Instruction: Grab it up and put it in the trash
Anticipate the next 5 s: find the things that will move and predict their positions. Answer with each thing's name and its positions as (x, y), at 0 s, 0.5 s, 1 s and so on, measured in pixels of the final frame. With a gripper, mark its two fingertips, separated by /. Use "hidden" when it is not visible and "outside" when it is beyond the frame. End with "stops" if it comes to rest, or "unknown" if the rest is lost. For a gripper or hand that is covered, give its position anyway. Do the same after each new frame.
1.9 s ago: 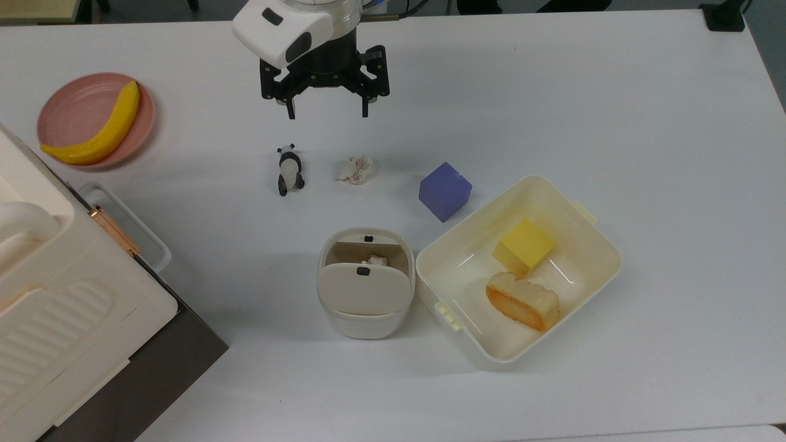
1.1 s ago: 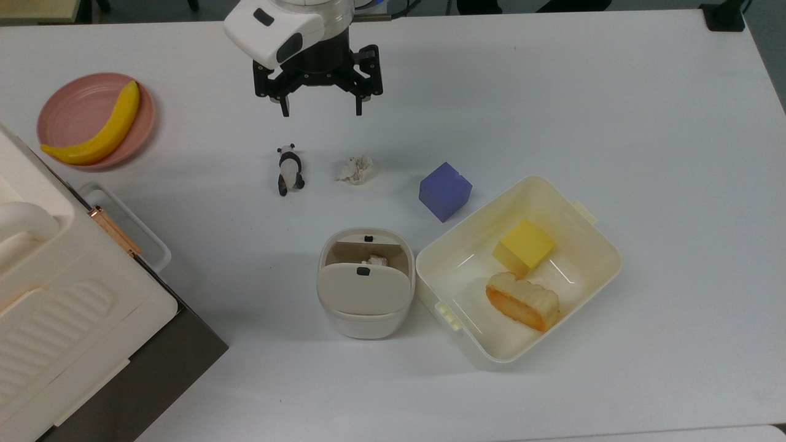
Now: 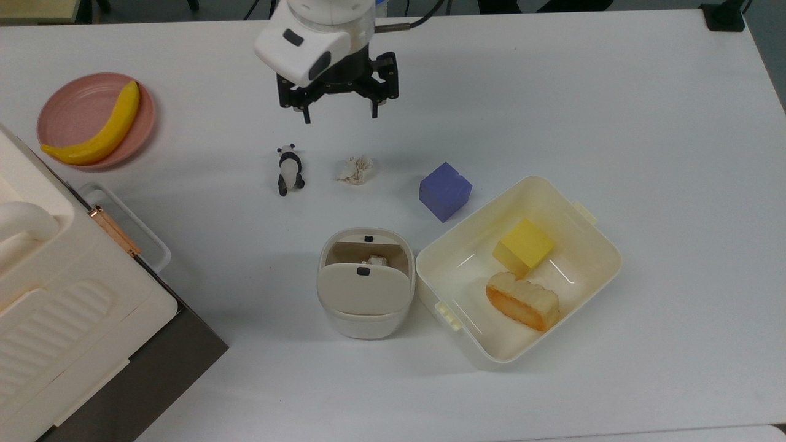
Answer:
crumpled white paper: (355, 171) (355, 171) (355, 171) (355, 171) (355, 171) (355, 171) (355, 171) (354, 170) (357, 170) (361, 173) (360, 192)
black two-finger gripper: (308, 123)/(375, 118) (318, 128)/(381, 121) (326, 136)/(383, 125) (331, 154)/(382, 138) (348, 175)/(397, 156) (352, 182)/(399, 166) (351, 176)/(383, 164) (336, 178)/(386, 162) (348, 180)/(390, 165) (358, 179)/(374, 175) (359, 202)/(368, 199)

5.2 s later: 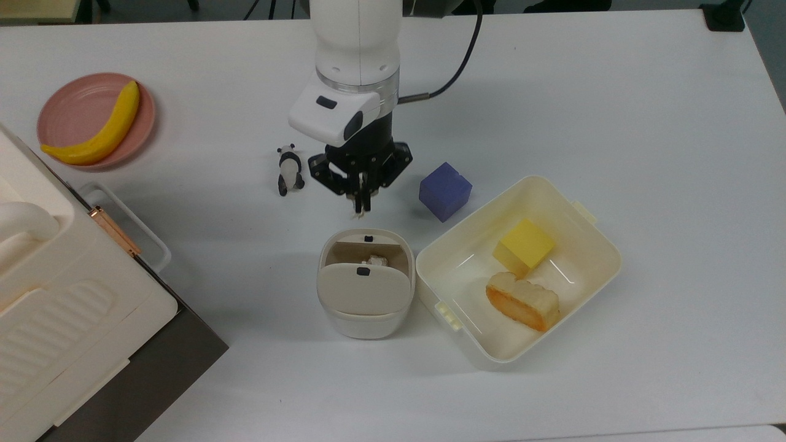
crumpled white paper: (359, 200) (362, 232) (374, 226) (397, 197) (398, 205) (399, 209) (421, 198) (426, 202) (425, 202) (433, 200) (427, 211)
small white trash bin: (366, 284) (366, 296) stops
purple cube: (445, 192) (445, 192) (445, 192) (445, 192) (448, 189) (452, 185) (456, 179) (456, 178) (455, 175) (469, 170) (478, 169)
black two-finger gripper: (357, 212)/(367, 210) (351, 250)/(374, 253) (332, 255)/(397, 260) (329, 252)/(400, 258) (349, 232)/(413, 233) (378, 205)/(434, 198) (404, 206)/(439, 197) (416, 204)/(436, 196) (381, 201)/(430, 192) (391, 196)/(445, 188) (401, 197)/(454, 188)

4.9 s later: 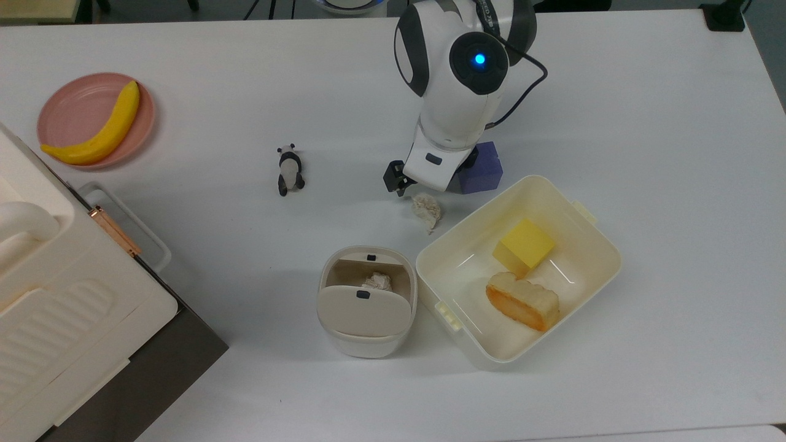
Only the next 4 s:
crumpled white paper: (426, 211) (432, 210) (431, 212) (428, 213) (410, 211) (356, 225) (359, 267) (367, 282) (367, 282)
purple cube: (478, 168) (479, 173) (480, 179) (476, 183) (469, 188) stops
black two-finger gripper: (400, 195)/(454, 187) (402, 205)/(451, 195) (412, 216)/(447, 206) (422, 220)/(433, 216) (404, 219)/(417, 216) (350, 238)/(366, 238) (335, 266)/(375, 269) (315, 231)/(387, 237) (313, 176)/(386, 183)

